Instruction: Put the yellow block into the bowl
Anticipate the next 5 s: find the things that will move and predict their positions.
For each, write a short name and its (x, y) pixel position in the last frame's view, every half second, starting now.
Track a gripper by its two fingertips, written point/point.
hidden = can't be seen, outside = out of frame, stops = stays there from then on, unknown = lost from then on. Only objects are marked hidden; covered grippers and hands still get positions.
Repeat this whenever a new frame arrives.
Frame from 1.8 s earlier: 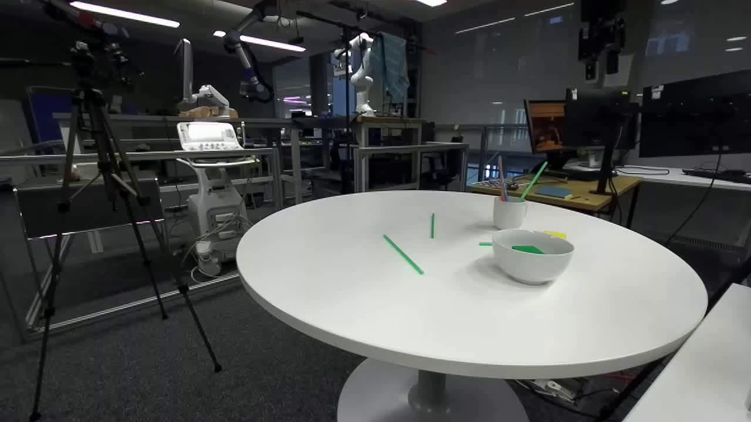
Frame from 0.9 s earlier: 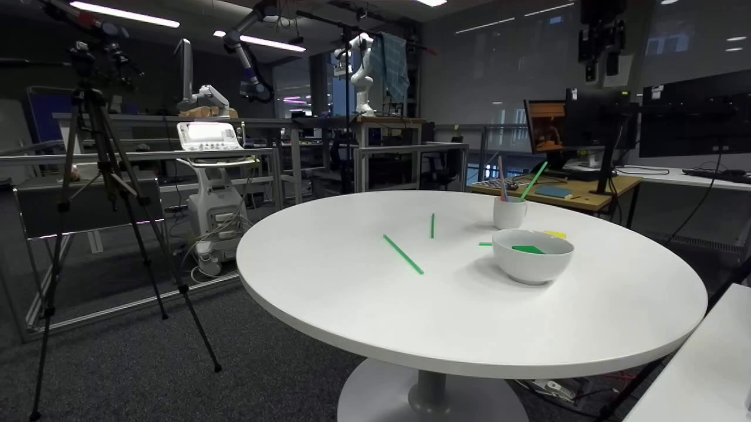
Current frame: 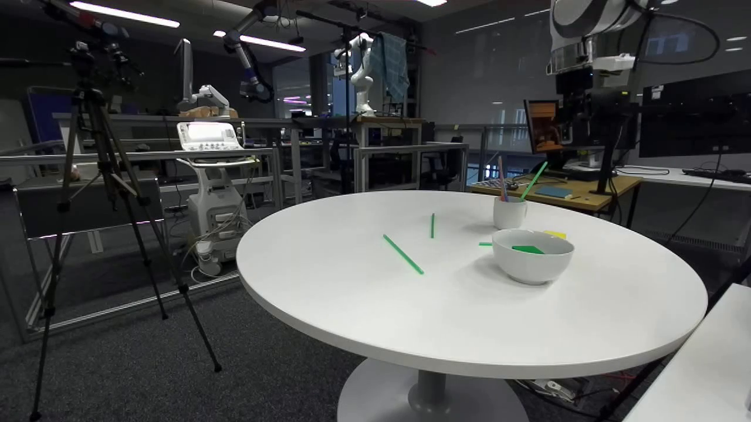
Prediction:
gripper: (583, 137)/(568, 143) (557, 177)/(546, 183) (543, 198)/(533, 205) (544, 199)/(533, 205) (551, 212)/(541, 219) (553, 222)/(544, 229) (559, 228)/(550, 235) (559, 233)/(551, 240) (560, 234)/(551, 241) (561, 237)/(553, 245) (561, 241)/(555, 248)

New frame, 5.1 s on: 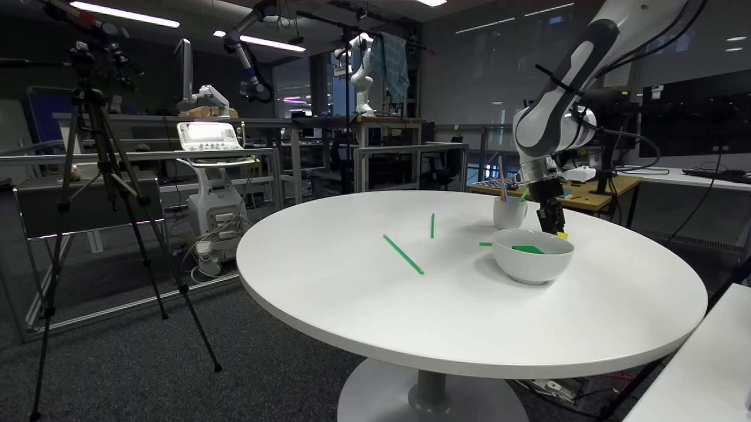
yellow block: (555, 241) (551, 226) (546, 211) (542, 205) (540, 206) (535, 213) (529, 221) (522, 229) (516, 234) stops
gripper: (561, 242)/(555, 248) (557, 234)/(552, 239) (553, 211)/(548, 216) (548, 204)/(544, 211) (544, 204)/(542, 212) (541, 211)/(540, 220) (543, 224)/(542, 232) (530, 232)/(529, 240) (523, 232)/(521, 242) (522, 231)/(519, 243) (520, 203)/(515, 215)

